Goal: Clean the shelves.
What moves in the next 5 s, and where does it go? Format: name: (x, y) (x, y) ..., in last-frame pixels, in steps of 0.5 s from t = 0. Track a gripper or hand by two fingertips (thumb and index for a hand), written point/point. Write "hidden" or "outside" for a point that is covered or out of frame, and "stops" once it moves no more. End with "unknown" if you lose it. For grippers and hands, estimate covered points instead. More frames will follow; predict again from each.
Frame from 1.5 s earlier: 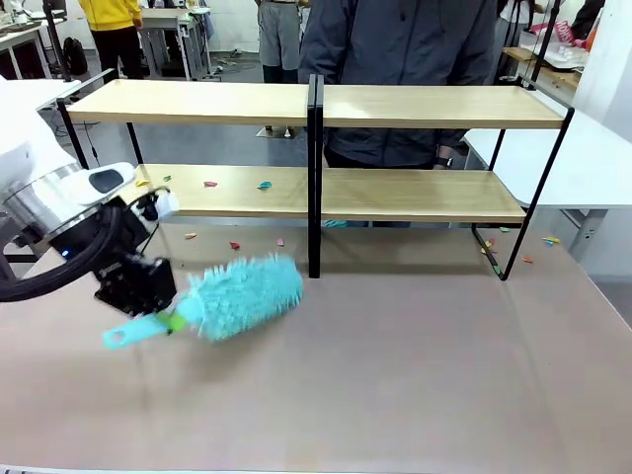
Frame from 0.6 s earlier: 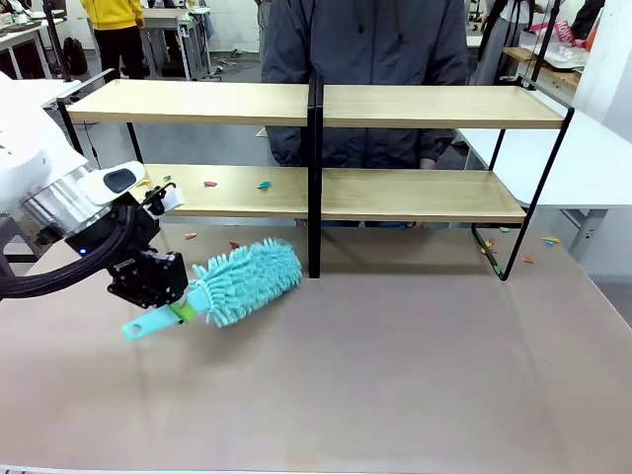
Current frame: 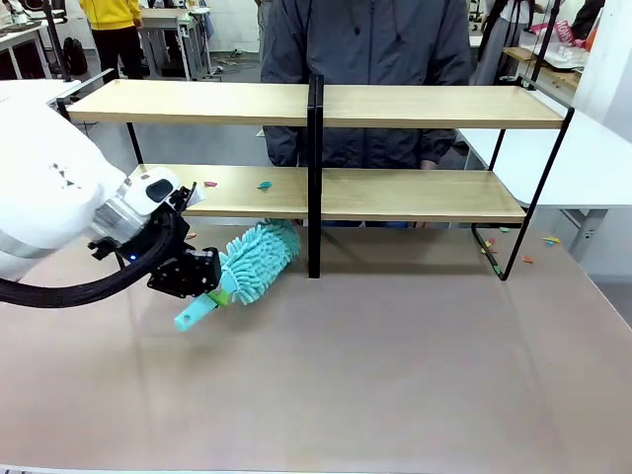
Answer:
turquoise duster with green grip: (249, 269) (253, 270) (257, 271) (239, 267) (205, 262) (188, 259) (167, 255) (135, 256) (128, 249) (131, 247) (143, 249)
turquoise fluffy duster: hidden hidden (329, 205) (318, 162) (280, 93) (279, 129) (274, 147) (249, 148) (214, 147) (181, 147) (162, 147)
salmon paper scrap: (191, 235) hidden hidden hidden hidden hidden hidden hidden (155, 238) hidden hidden
red paper scrap: hidden hidden (234, 245) hidden hidden hidden hidden hidden (148, 248) hidden hidden
black robot gripper: (216, 305)/(223, 292) (222, 308)/(231, 299) (227, 312)/(238, 305) (216, 312)/(228, 309) (188, 302)/(201, 299) (170, 297)/(183, 293) (152, 289)/(166, 285) (116, 290)/(130, 287) (107, 278)/(121, 275) (109, 274)/(123, 271) (109, 281)/(120, 274)
human hand on the left: (296, 217)/(290, 223) (302, 192)/(297, 198) (308, 166)/(303, 173) (289, 102)/(290, 112) (262, 40)/(257, 48) (269, 75)/(260, 81) (271, 90)/(262, 96) (262, 91)/(253, 97) (241, 89)/(230, 94) (222, 87)/(211, 91) (223, 89)/(211, 93)
human hand on the right: (414, 222)/(422, 227) (422, 205)/(429, 212) (431, 188)/(436, 198) (420, 181)/(424, 190) (408, 180)/(411, 190) (400, 177)/(402, 188) stops

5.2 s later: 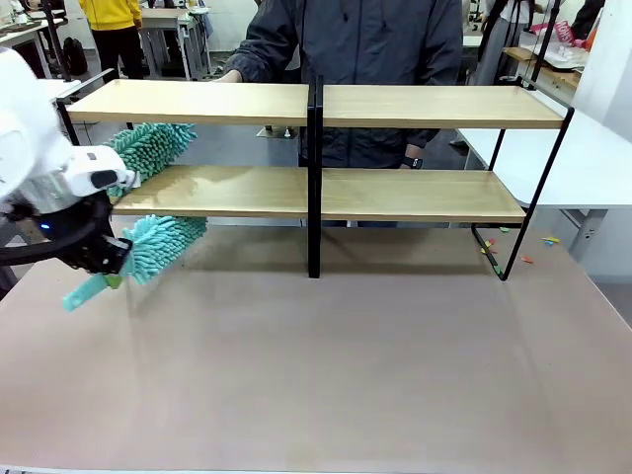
turquoise duster with green grip: (148, 250) (123, 284) (92, 276) (59, 258) (44, 248) (30, 239) (55, 278) (81, 316) (108, 311) (136, 277) (148, 255)
turquoise fluffy duster: (155, 147) (149, 140) (215, 151) (299, 168) hidden hidden hidden hidden hidden (322, 209) (325, 208)
black robot gripper: (109, 284)/(117, 276) outside outside outside outside outside outside outside outside (76, 308)/(82, 294) (94, 288)/(99, 276)
human hand on the left: (225, 90)/(212, 94) (240, 101)/(227, 105) (268, 119)/(256, 124) (298, 140)/(287, 146) (303, 158)/(295, 164) (308, 176)/(302, 183) (304, 194)/(298, 200) (299, 212)/(293, 217) (302, 204)/(296, 210) (309, 179)/(303, 186) (314, 171)/(309, 178)
human hand on the right: (398, 178)/(400, 189) (399, 178)/(401, 189) (406, 178)/(408, 189) (415, 178)/(418, 189) (420, 185)/(424, 196) (426, 193)/(430, 203) (420, 206)/(426, 213) (415, 219)/(423, 223) (416, 210)/(423, 216) (421, 186)/(424, 196) (419, 179)/(422, 189)

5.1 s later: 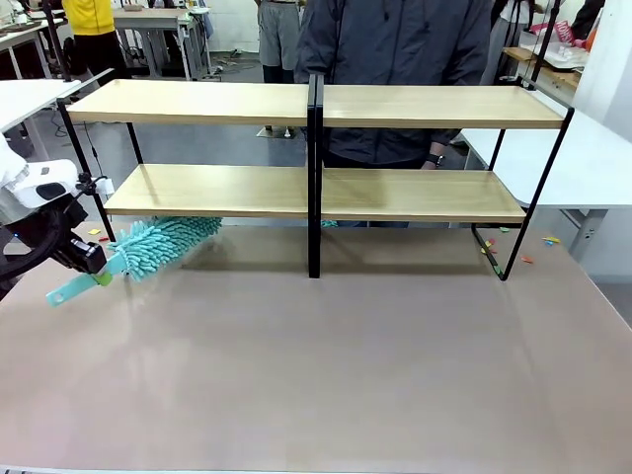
turquoise duster with green grip: (150, 251) (153, 263) (148, 257) (142, 251) (132, 249) (139, 254) (137, 259) (117, 264) (119, 260) (139, 256) (166, 251)
turquoise fluffy duster: (326, 207) (307, 205) stops
black robot gripper: (99, 283)/(104, 272) (101, 300)/(108, 288) (102, 293)/(109, 282) (102, 285)/(111, 275) (97, 285)/(107, 277) (105, 294)/(116, 287) (99, 299)/(112, 295) (77, 301)/(90, 302) (83, 298)/(97, 300) (107, 290)/(120, 292) (109, 280)/(117, 272)
human hand on the left: (315, 170)/(310, 177) (304, 167)/(298, 174) (300, 168)/(294, 175) (296, 169)/(289, 175) (295, 168)/(289, 175) (298, 167)/(292, 174) stops
human hand on the right: (419, 178)/(422, 189) (414, 175)/(417, 186) (408, 176)/(411, 186) (402, 176)/(405, 187) (401, 177)/(404, 188) (404, 178)/(407, 189) stops

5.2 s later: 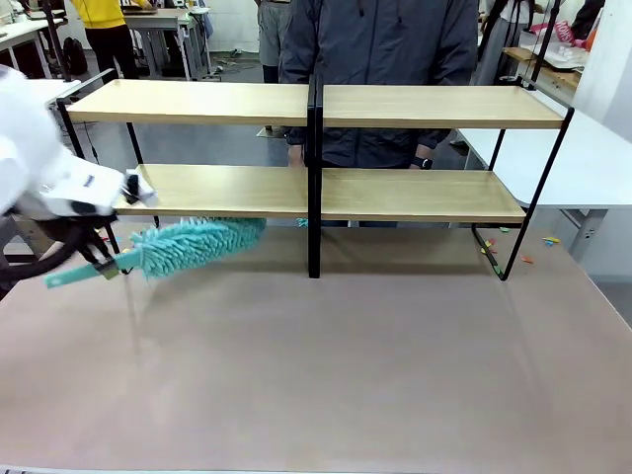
turquoise duster with green grip: (178, 249) (128, 245) (71, 192) (79, 192) (88, 193) (65, 163) (41, 135) (44, 140) (58, 184) (106, 306) (133, 304)
black robot gripper: (108, 276)/(113, 263) (18, 265)/(24, 250) outside outside outside outside outside outside outside outside outside

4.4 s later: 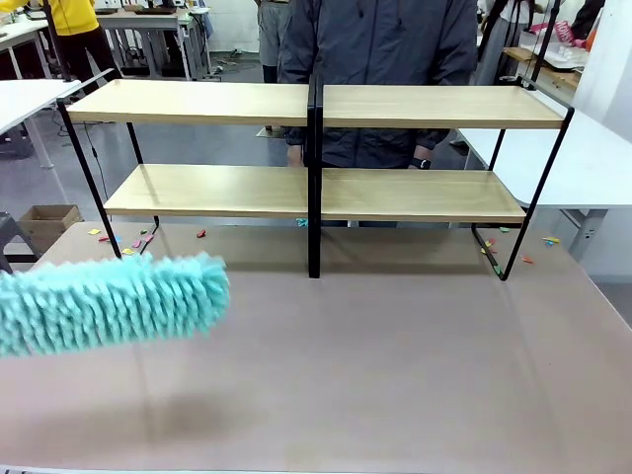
turquoise duster with green grip: (101, 306) (128, 304) (155, 303) (173, 288) (185, 264) (183, 254) (168, 251) (150, 248) (140, 244) (133, 241) (136, 243)
black robot gripper: outside outside (58, 310)/(64, 293) (79, 302)/(85, 287) (114, 290)/(119, 277) (126, 283)/(133, 272) (120, 280)/(128, 269) (109, 275)/(118, 265) (104, 270)/(113, 261) stops

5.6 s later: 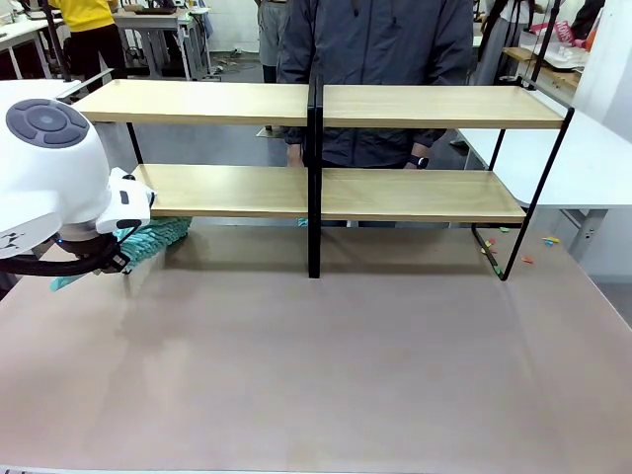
turquoise duster with green grip: (138, 245) (126, 247) (118, 255) (117, 252) (146, 249) (166, 248) (147, 256) (116, 236) (66, 175) (28, 129) (36, 138)
black robot gripper: (102, 270)/(111, 261) (87, 277)/(98, 272) (81, 286)/(94, 283) (88, 290)/(102, 291) (108, 282)/(120, 279) (110, 276)/(120, 268) (41, 279)/(47, 262) (0, 280)/(4, 259) outside outside outside

